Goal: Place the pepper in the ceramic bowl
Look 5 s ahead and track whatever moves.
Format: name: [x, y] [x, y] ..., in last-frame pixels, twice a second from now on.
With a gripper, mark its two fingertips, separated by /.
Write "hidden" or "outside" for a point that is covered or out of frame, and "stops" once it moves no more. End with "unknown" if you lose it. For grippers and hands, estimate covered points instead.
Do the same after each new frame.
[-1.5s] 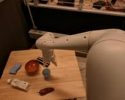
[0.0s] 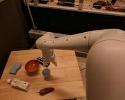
robot's right gripper: [44, 66]/[56, 64] [44, 66]/[56, 64] [43, 67]/[55, 64] [42, 78]/[53, 69] [41, 92]/[50, 80] [39, 98]/[47, 85] [38, 98]/[45, 85] [38, 98]/[44, 85] [38, 98]/[44, 85] [38, 99]/[43, 86] [39, 98]/[45, 86]

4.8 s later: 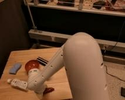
dark red pepper: [46, 91] [47, 92] [47, 92] [45, 89] [38, 75] [32, 67] [31, 64] [32, 64] [33, 65] [33, 66] [32, 66]
robot's right gripper: [39, 99]/[44, 86] [40, 95]/[44, 87] [42, 92]/[43, 91] [40, 87]/[41, 86] [33, 73]/[33, 72] [27, 64]/[27, 63] [27, 61]/[28, 61] [27, 63]/[29, 60] [25, 67]/[33, 58] [24, 68]/[33, 57] [24, 66]/[34, 56]

